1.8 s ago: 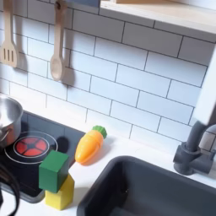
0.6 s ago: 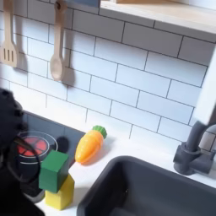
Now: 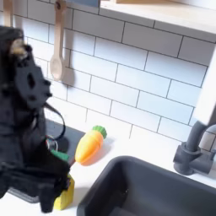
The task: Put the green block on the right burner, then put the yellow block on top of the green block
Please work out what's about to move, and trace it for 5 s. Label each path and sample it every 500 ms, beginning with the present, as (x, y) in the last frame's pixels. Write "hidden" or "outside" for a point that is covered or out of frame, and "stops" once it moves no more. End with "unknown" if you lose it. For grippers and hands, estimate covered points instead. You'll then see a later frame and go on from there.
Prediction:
green block: (54, 171) (54, 171) (54, 171) (54, 171) (54, 171) (54, 171) (54, 171) (56, 162) (35, 158) (20, 162) (15, 170)
gripper: (23, 194) (40, 178) (51, 169) (55, 169) (54, 170) (51, 174) (52, 173) (56, 167) (37, 153) (7, 166) (10, 170)

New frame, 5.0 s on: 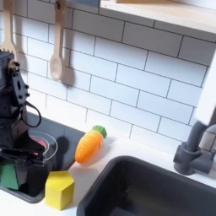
green block: (15, 170) (19, 164) (21, 160) (21, 160) (21, 160) (21, 160) hidden hidden hidden hidden (21, 160)
gripper: (10, 170) (16, 163) (16, 165) (16, 158) (22, 144) (24, 202) outside outside outside (25, 214) (35, 185)

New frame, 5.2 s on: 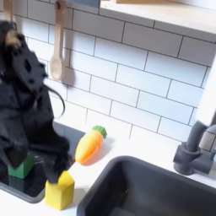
gripper: (35, 162) (26, 97) (31, 70) (32, 44) (21, 23) (22, 1) outside outside outside outside (27, 7)

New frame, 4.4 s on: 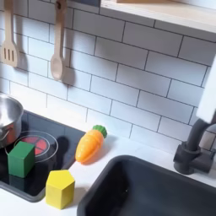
gripper: outside (27, 3) (28, 35) (25, 79) (17, 102) (15, 115) (11, 115) (11, 115) (12, 101) outside outside

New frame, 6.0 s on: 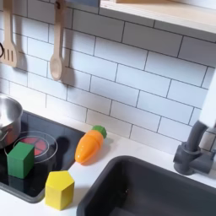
green block: (21, 160) (21, 160) (21, 160) (21, 160) (21, 160) (22, 160) (26, 162) (27, 163) stops
steel pot: (6, 121) (6, 121) (6, 121) (6, 121) (6, 121) (10, 127) (13, 129) (14, 130) (13, 129) (13, 126) (14, 123)
gripper: outside outside outside outside outside outside outside (4, 118) (8, 115) (10, 115) (13, 111)

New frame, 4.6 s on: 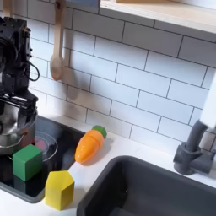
gripper: (10, 115) (13, 109) (10, 108) (4, 93) (12, 98) (11, 113) (14, 127) (25, 138) stops

